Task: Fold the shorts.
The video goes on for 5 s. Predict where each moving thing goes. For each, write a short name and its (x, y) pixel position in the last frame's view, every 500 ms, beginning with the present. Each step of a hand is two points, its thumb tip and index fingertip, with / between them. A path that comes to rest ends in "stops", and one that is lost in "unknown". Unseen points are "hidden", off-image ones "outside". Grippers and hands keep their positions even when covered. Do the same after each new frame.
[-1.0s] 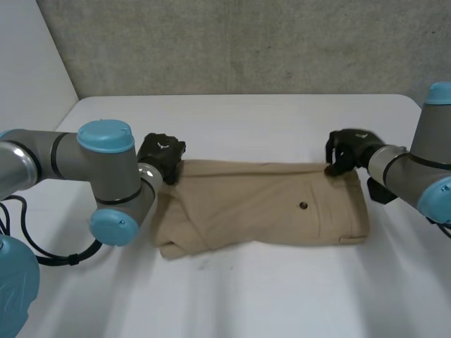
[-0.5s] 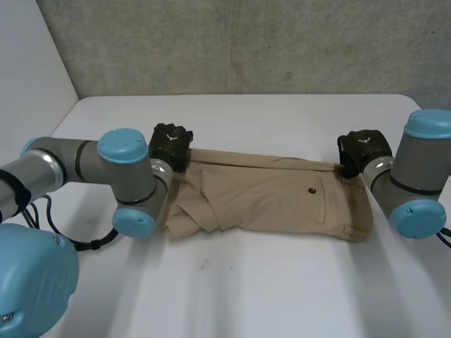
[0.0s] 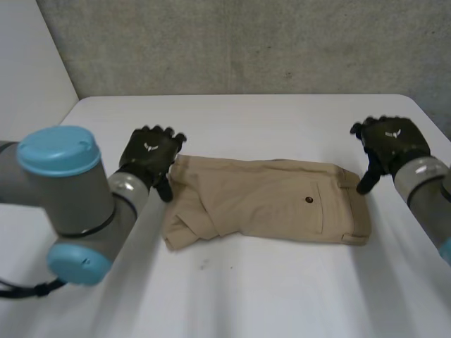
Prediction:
khaki shorts: (266, 201) (266, 201) (262, 201) (259, 201) (259, 201) (286, 208) (295, 211) (300, 213) (300, 215) (287, 221) (273, 226)
left black-gloved robot hand: (168, 199)/(185, 139) (174, 232)/(178, 213) (160, 231)/(164, 215) (159, 225)/(165, 205) (160, 220)/(165, 189) (155, 223)/(160, 189) (152, 223)/(158, 187) (151, 221)/(156, 185) (156, 223)/(161, 185) (187, 238)/(189, 193) (219, 252)/(218, 200)
right black-gloved robot hand: (361, 190)/(352, 132) (344, 238)/(335, 206) (351, 230)/(345, 204) (363, 235)/(356, 201) (362, 242)/(355, 214) (410, 221)/(406, 206) (411, 202)/(406, 189) (401, 183)/(393, 168) (386, 173)/(375, 155) (351, 201)/(337, 171) (317, 230)/(299, 187)

